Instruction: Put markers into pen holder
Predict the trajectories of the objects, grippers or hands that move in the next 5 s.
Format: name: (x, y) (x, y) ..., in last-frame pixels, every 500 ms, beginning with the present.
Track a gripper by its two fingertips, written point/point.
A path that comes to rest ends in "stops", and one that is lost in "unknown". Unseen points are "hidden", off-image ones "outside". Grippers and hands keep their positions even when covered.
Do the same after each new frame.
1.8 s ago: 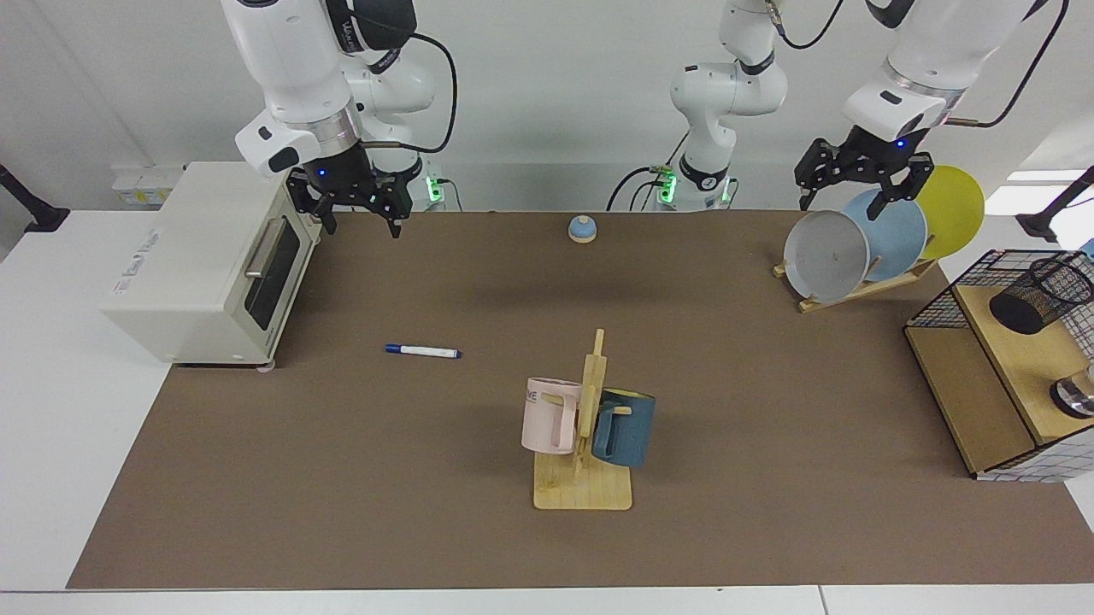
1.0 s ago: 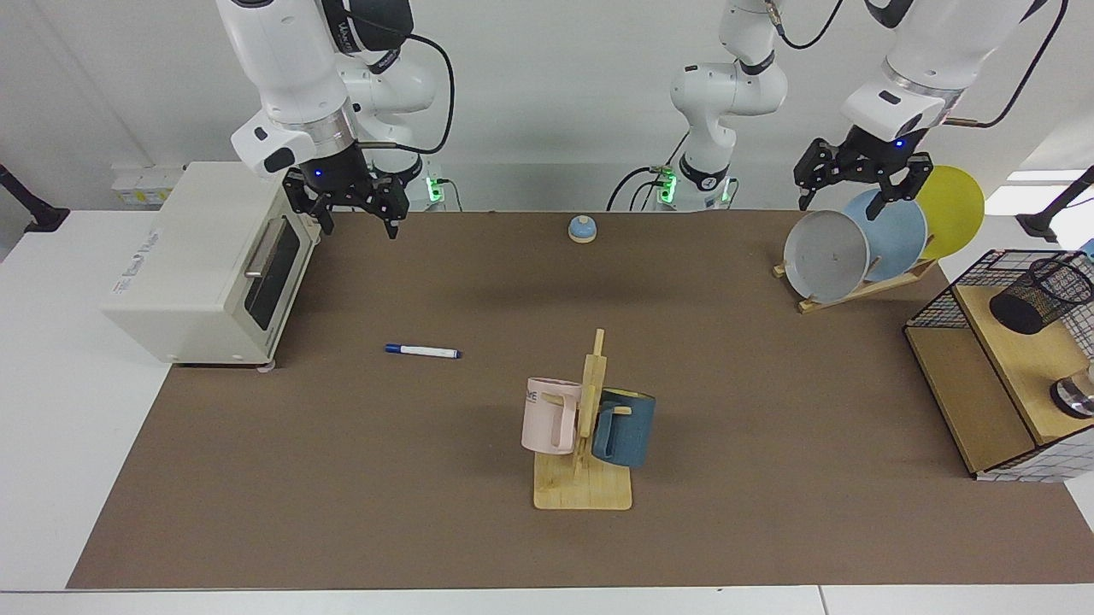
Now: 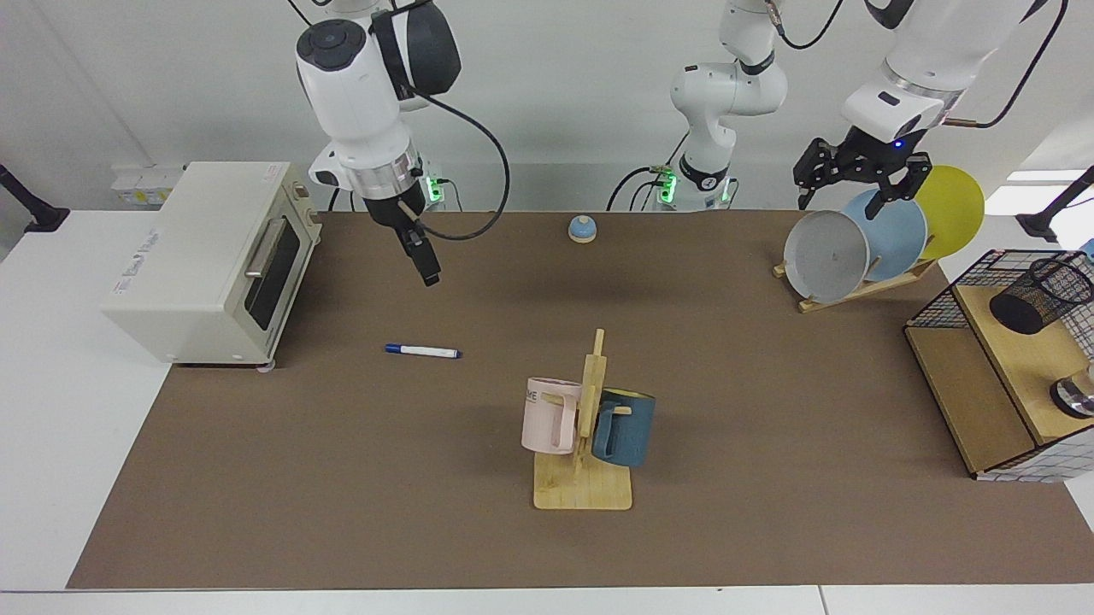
white marker with blue cap: (422, 350) (422, 350) (422, 350) (422, 350) (422, 353) (421, 364) (420, 362) (417, 343) (437, 291) (507, 240) (563, 203)
left gripper: (415, 265)/(431, 285) (423, 311)/(433, 333) (426, 350)/(430, 374) (410, 358)/(413, 383) (407, 361)/(410, 381) (404, 363)/(406, 375) (399, 360)/(401, 370) (398, 343)/(400, 353) (418, 293)/(419, 303) (489, 242)/(491, 251) (547, 204)/(549, 213)
right gripper: (802, 208)/(870, 219) (794, 206)/(863, 216) (788, 203)/(856, 214) (788, 203)/(856, 214) (785, 203)/(854, 214) (781, 202)/(849, 214) (779, 202)/(847, 214) (776, 200)/(845, 212) (776, 200)/(844, 212) (774, 203)/(842, 220) (748, 200)/(808, 229)

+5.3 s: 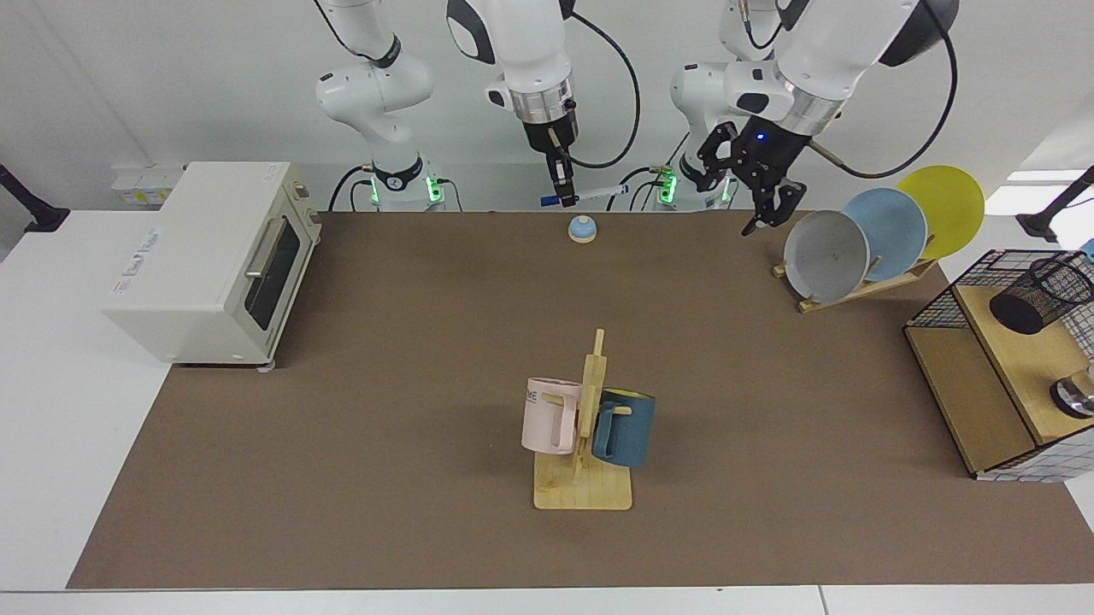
white marker with blue cap: (581, 195) (584, 195) (585, 195) (584, 197) (587, 202) (607, 215) (648, 237) (702, 257) (733, 266) (806, 261) (922, 239)
left gripper: (566, 196)/(568, 207) (567, 196)/(568, 207) (568, 196)/(569, 207) (568, 198)/(569, 209) (564, 202)/(569, 216) (521, 200)/(543, 221) (433, 193)/(483, 213) (370, 191)/(434, 197) (340, 210)/(408, 212) (316, 222)/(385, 224) (320, 222)/(388, 226)
right gripper: (703, 190)/(745, 236) (638, 185)/(668, 225) (606, 186)/(625, 223) (598, 188)/(609, 214) (603, 197)/(608, 207) (622, 207)/(628, 214) (665, 225)/(672, 231) (719, 242)/(726, 249) (752, 248)/(759, 254) (821, 239)/(831, 248) (939, 212)/(951, 221)

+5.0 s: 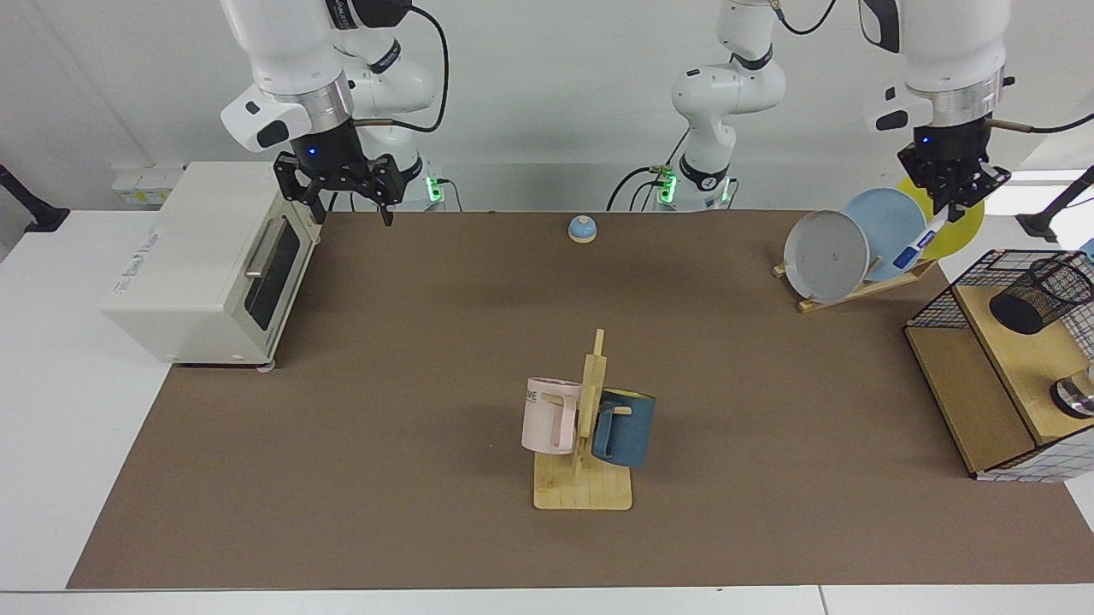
white marker with blue cap: (923, 239) (1009, 233) (1076, 238) (1092, 239) hidden hidden (1092, 255) (1078, 262) (1065, 275) (1055, 286) (1049, 292)
right gripper: (940, 212)/(952, 220) (1020, 212)/(1032, 220) outside outside outside outside outside outside (1079, 261)/(1089, 270) (1073, 266)/(1083, 275) (1066, 272)/(1077, 280)

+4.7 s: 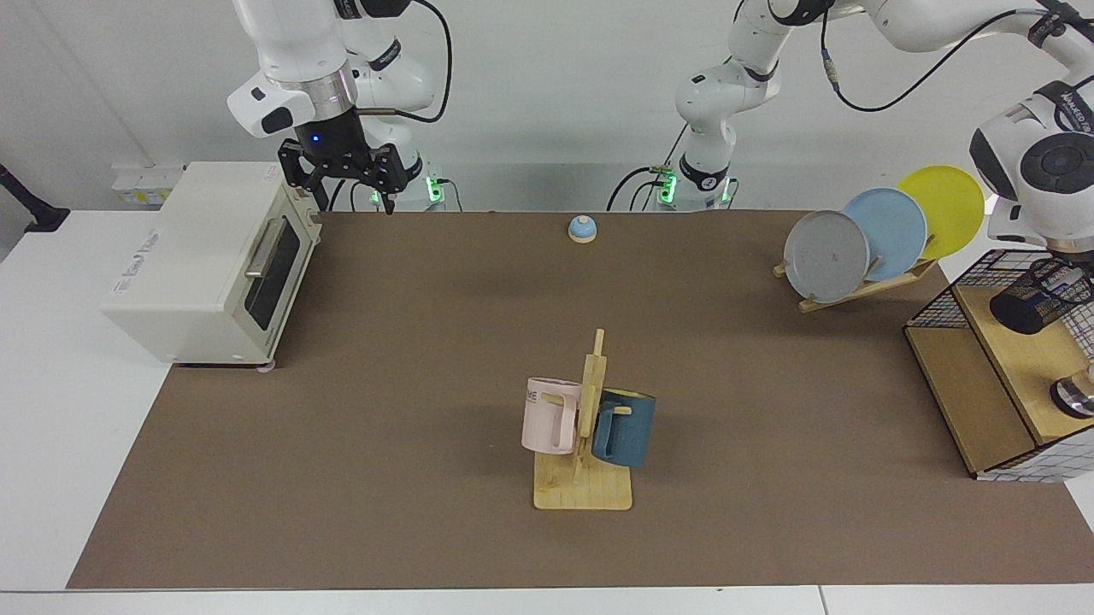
right gripper: (1068, 270)/(1079, 278) (1065, 273)/(1075, 282) (1056, 271)/(1083, 286) (1049, 270)/(1090, 288) (1046, 259)/(1092, 278) (1020, 223)/(1079, 251) (926, 200)/(995, 227) (853, 204)/(924, 223) (826, 212)/(896, 226) (828, 213)/(898, 227) (838, 213)/(908, 225)

